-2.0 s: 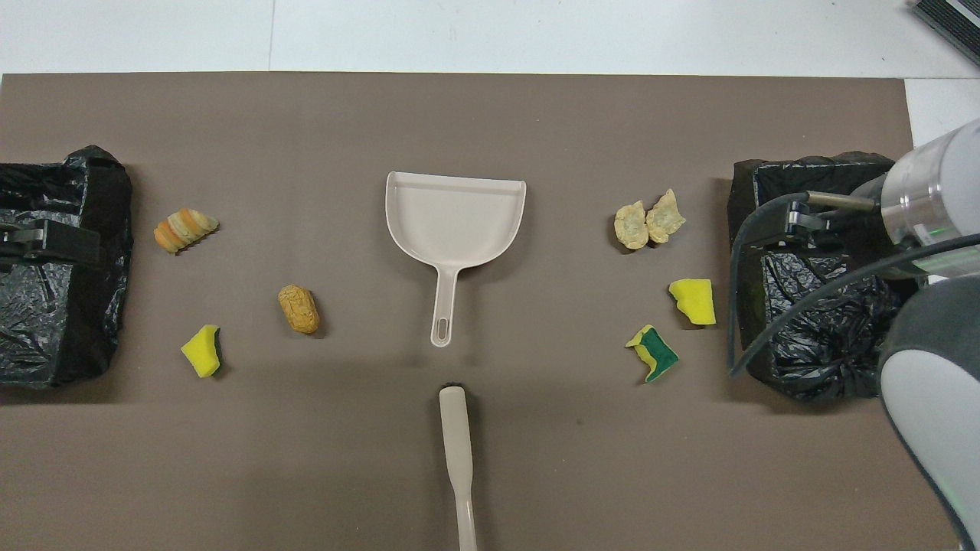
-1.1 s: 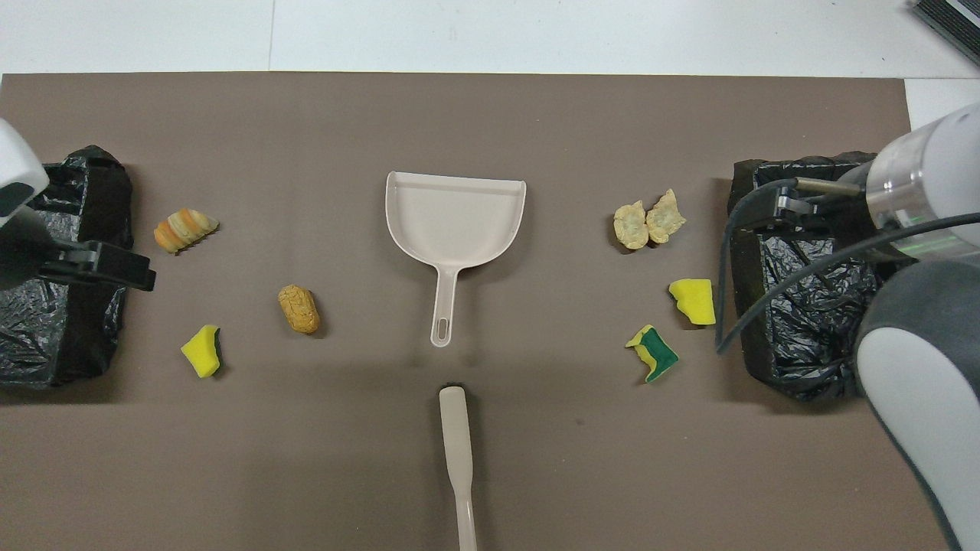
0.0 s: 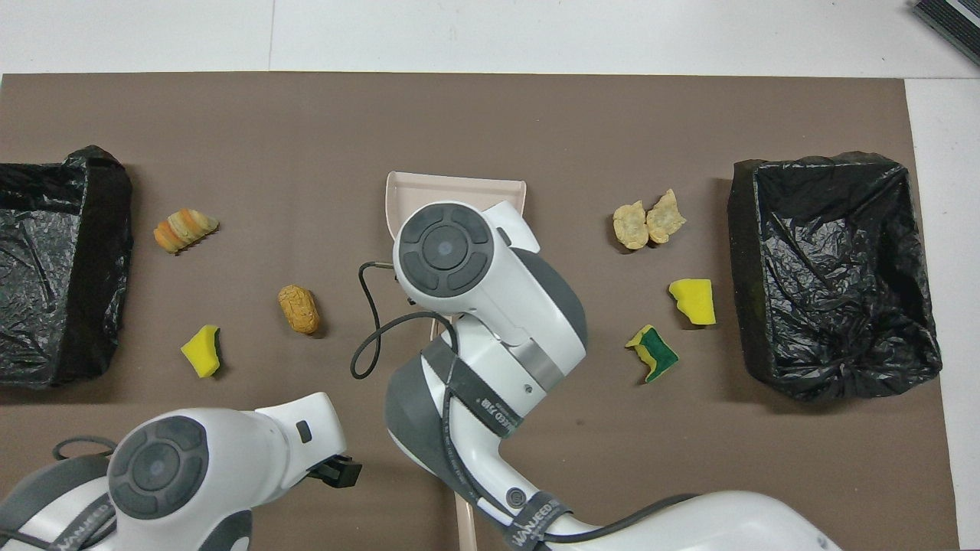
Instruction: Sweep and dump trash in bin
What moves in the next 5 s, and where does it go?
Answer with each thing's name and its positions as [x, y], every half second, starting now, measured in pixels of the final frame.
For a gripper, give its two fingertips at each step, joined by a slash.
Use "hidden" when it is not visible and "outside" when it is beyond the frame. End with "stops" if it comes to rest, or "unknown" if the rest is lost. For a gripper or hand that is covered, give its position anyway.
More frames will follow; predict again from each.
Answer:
beige hand brush: [459, 471] [459, 471] [459, 471] [459, 471] [458, 471] [455, 477] [428, 489] [393, 486] [366, 465] [311, 427] [235, 380]
robot's left gripper: [342, 457]/[284, 435] [404, 495]/[346, 478] [453, 512]/[393, 499] [482, 516]/[426, 505] [473, 512]/[445, 509] [462, 514]/[445, 513] [434, 530]/[418, 529] [402, 534]/[384, 534] [377, 508]/[360, 510] [325, 464]/[307, 466] [246, 414]/[227, 417]
robot's right gripper: [493, 291]/[431, 279] [476, 301]/[419, 291] [475, 313]/[432, 306] [458, 307]/[439, 305] [465, 303]/[445, 303] [495, 311]/[460, 314] [483, 310]/[463, 311] [476, 304]/[471, 304] [494, 310]/[459, 316] [493, 311]/[460, 317] [485, 312]/[466, 316]

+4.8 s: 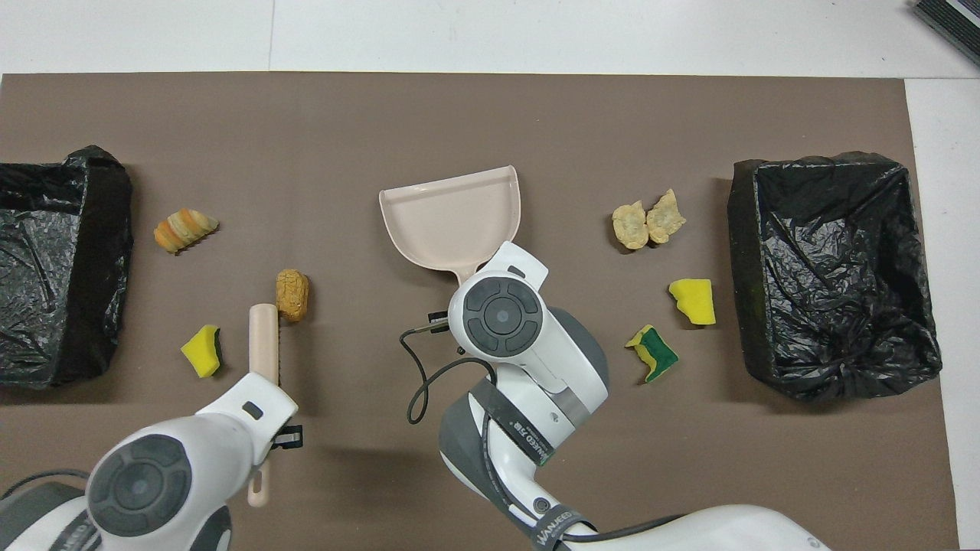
beige dustpan: [455, 234] [435, 227] [436, 245] [439, 271] [444, 288] [443, 292] [439, 292] [437, 292] [436, 292] [436, 292] [431, 283]
beige hand brush: [263, 398] [171, 339] [150, 268] [214, 273] [224, 308] [189, 388] [200, 393] [234, 346] [295, 324] [364, 320] [332, 307]
striped croissant piece: [185, 230] [185, 230] [187, 230] [236, 238] [286, 253] [296, 256] [296, 256] [301, 252] [340, 234] [349, 246] [344, 250]
brown oval nugget: [291, 295] [291, 295] [291, 295] [291, 295] [295, 295] [296, 295] [296, 295] [296, 295] [340, 312] [400, 323] [410, 315]
yellow sponge wedge: [201, 350] [201, 350] [201, 350] [201, 350] [201, 350] [201, 350] [211, 341] [253, 303] [330, 284] [407, 277] [420, 267]
robot's left gripper: [274, 429]/[255, 432] [178, 371]/[159, 373] [144, 295]/[126, 295] [211, 301]/[194, 300] [244, 339]/[225, 340] [212, 402]/[195, 413] [219, 426]/[204, 437] [248, 372]/[232, 377] [290, 347]/[275, 347] [379, 364]/[364, 363] [316, 325]/[300, 325]
robot's right gripper: [485, 312]/[466, 316] [488, 300]/[470, 308] [520, 282]/[511, 298] [531, 281]/[526, 300] [536, 286]/[535, 305] [535, 283]/[535, 302] [529, 281]/[528, 300] stops

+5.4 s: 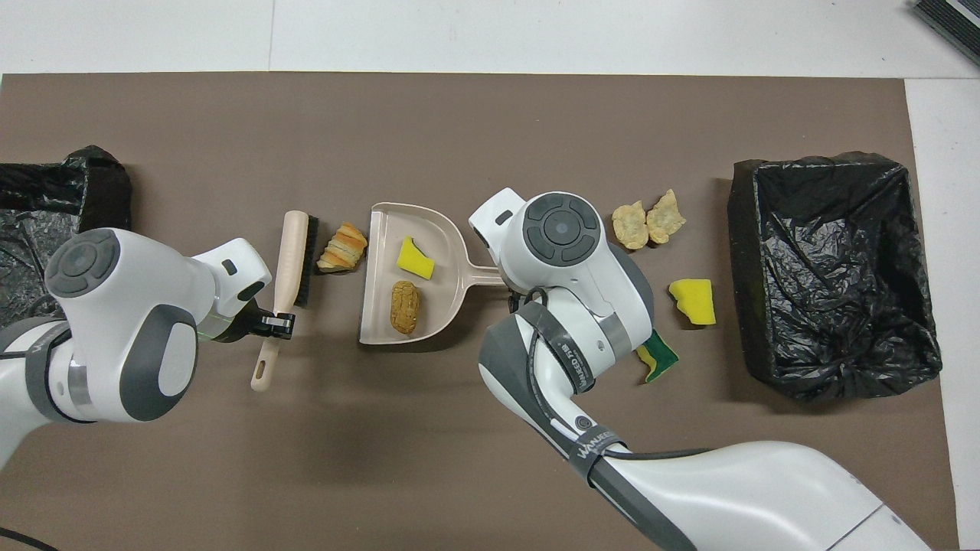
beige dustpan: [426, 274] [427, 273] [445, 261] [531, 232] [693, 218] [823, 235] [896, 268] [886, 265] [898, 265] [865, 248] [728, 213]
beige hand brush: [285, 294] [340, 306] [347, 291] [298, 294] [357, 387] [407, 449] stops
striped croissant piece: [341, 248] [373, 250] [427, 239] [506, 207] [663, 192] [789, 208] [854, 240] [813, 235] [792, 232] hidden hidden
brown oval nugget: [404, 306] [404, 304] [423, 295] [508, 269] [663, 258] [790, 273] [860, 304] [824, 297] [800, 314] [793, 322] hidden
yellow sponge wedge: [415, 259] [423, 260] [461, 255] [546, 225] [703, 213] [831, 229] [904, 259] [872, 253] [827, 256] hidden hidden
robot's left gripper: [285, 326]/[270, 325] [347, 341]/[333, 338] [346, 327]/[330, 324] [299, 327]/[282, 327] [374, 426]/[357, 428] [424, 487]/[408, 489] [426, 478]/[398, 482] [378, 385]/[317, 400] [302, 289]/[237, 303] [177, 260]/[100, 264] [128, 260]/[45, 268]
robot's right gripper: [517, 269]/[516, 287] [517, 268]/[516, 287] [529, 259]/[528, 278] [625, 222]/[625, 242] [807, 211]/[807, 231] [951, 230]/[951, 252] outside outside outside outside [853, 247]/[840, 269]

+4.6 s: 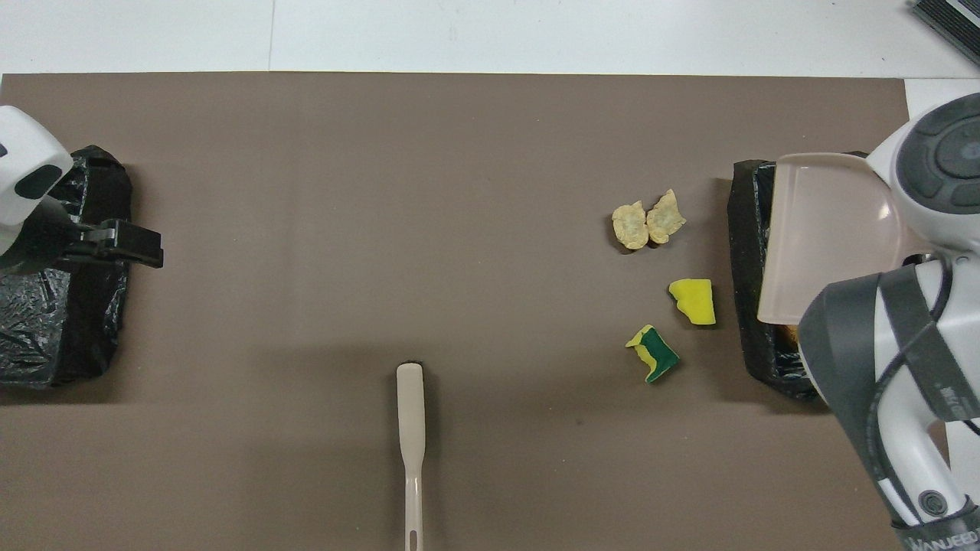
beige dustpan: [851, 242] [685, 203] [545, 178] [437, 213] [413, 240] [411, 245] [410, 246] [410, 246] [410, 246] [410, 246] [399, 236]
robot's left gripper: [153, 256]/[72, 261] [121, 260]/[39, 269] [125, 260]/[40, 267] [157, 275]/[71, 276] [143, 283]/[55, 282] [157, 278]/[73, 278] [279, 261]/[208, 255] [406, 307]/[347, 301] [427, 316]/[382, 314] [435, 317]/[390, 316] [418, 315]/[399, 315]
robot's right gripper: outside [790, 250]/[773, 270] [587, 260]/[566, 269] [445, 299]/[426, 300] [419, 318]/[397, 319] [461, 280]/[402, 276] [658, 227]/[581, 211] [824, 224]/[735, 211] [831, 272]/[743, 262] [729, 304]/[647, 295] [559, 396]/[489, 387]

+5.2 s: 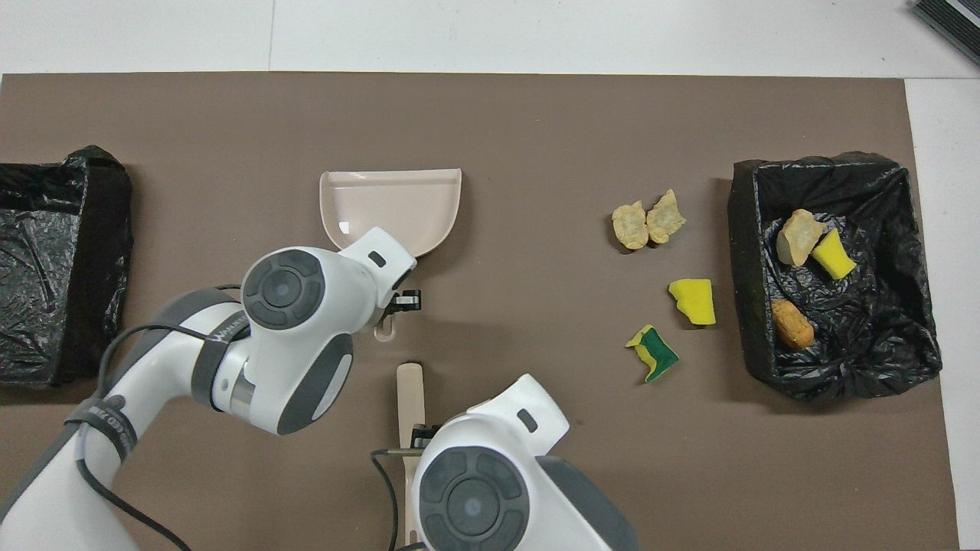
beige dustpan: [390, 230] [312, 186] [281, 194] [271, 207] [269, 210] [285, 211] [323, 231] [346, 252] [383, 278] [406, 299] [412, 313]
beige hand brush: [412, 450] [412, 450] [412, 450] [410, 450] [419, 432] [479, 378] [619, 317] [702, 319] [734, 331] [717, 348] [643, 371]
yellow sponge chunk: [694, 300] [694, 300] [694, 300] [694, 300] [694, 300] [694, 300] [694, 300] [694, 300] [694, 300] [665, 306] [604, 318]
green and yellow sponge piece: [654, 354] [654, 354] [654, 354] [654, 354] [654, 354] [654, 354] hidden [654, 354] [654, 354] [639, 358] [605, 369]
robot's left gripper: [397, 300]/[377, 301] [301, 257]/[281, 255] [227, 263]/[208, 258] [206, 280]/[190, 270] [191, 268]/[176, 256] [199, 266]/[187, 251] [240, 274]/[232, 256] [252, 285]/[245, 267] [290, 301]/[286, 282] [309, 322]/[306, 303] [319, 337]/[316, 318]
robot's right gripper: [516, 436]/[449, 429] [454, 486]/[393, 482] [445, 511]/[390, 512] [434, 514]/[403, 515] [419, 498]/[402, 499] [467, 434]/[450, 431] [618, 375]/[600, 372] [726, 375]/[707, 374] [761, 391]/[742, 393] [766, 399]/[747, 400] [663, 421]/[646, 423]

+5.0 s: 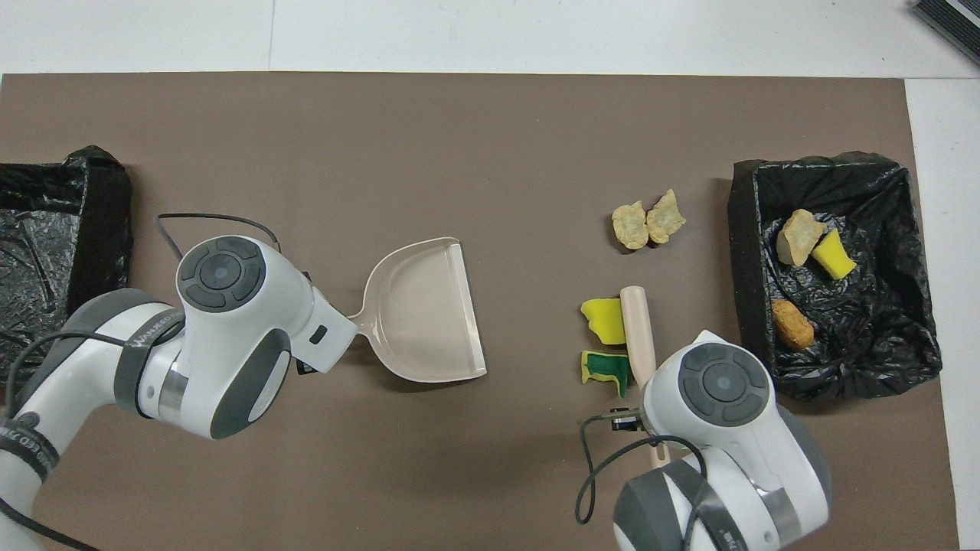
beige dustpan: [412, 312] [435, 332] [441, 334] [431, 316] [397, 285] [400, 260] [420, 269] stops
beige hand brush: [645, 372] [560, 342] [507, 350] [468, 368] [515, 312] [648, 230] [688, 214] [637, 241] [530, 272] [463, 300] [433, 312]
yellow sponge chunk: [605, 318] [532, 285] [481, 279] [428, 283] [389, 253] [389, 229] [406, 240] stops
green and yellow sponge piece: [606, 369] [532, 357] [485, 370] [446, 360] [430, 316] [430, 292] [448, 301] [449, 306] [446, 311] [417, 314] [394, 308]
pale oval bread piece: [629, 225] [629, 225] [629, 225] [629, 225] [629, 225] hidden [627, 225] [599, 230] [493, 256] [421, 274] [404, 272]
pale pointed bread piece: [665, 217] [665, 217] [665, 217] [665, 217] [665, 217] [665, 217] [661, 220] [624, 237] [516, 276] [445, 303] [409, 312]
robot's left gripper: [319, 337]/[316, 317] [345, 358]/[342, 338] [353, 365]/[350, 345] [345, 349]/[341, 330] [312, 322]/[307, 304] [310, 293]/[304, 274] [333, 307]/[327, 288] [334, 313]/[328, 295] stops
robot's right gripper: [665, 422]/[648, 423] [569, 389]/[553, 388] [516, 399]/[499, 398] [481, 420]/[463, 421] [521, 371]/[504, 373] [678, 266]/[661, 269] [720, 254]/[704, 258] [650, 280]/[634, 283] [534, 314]/[519, 316] [478, 345]/[462, 347] [439, 362]/[423, 361]

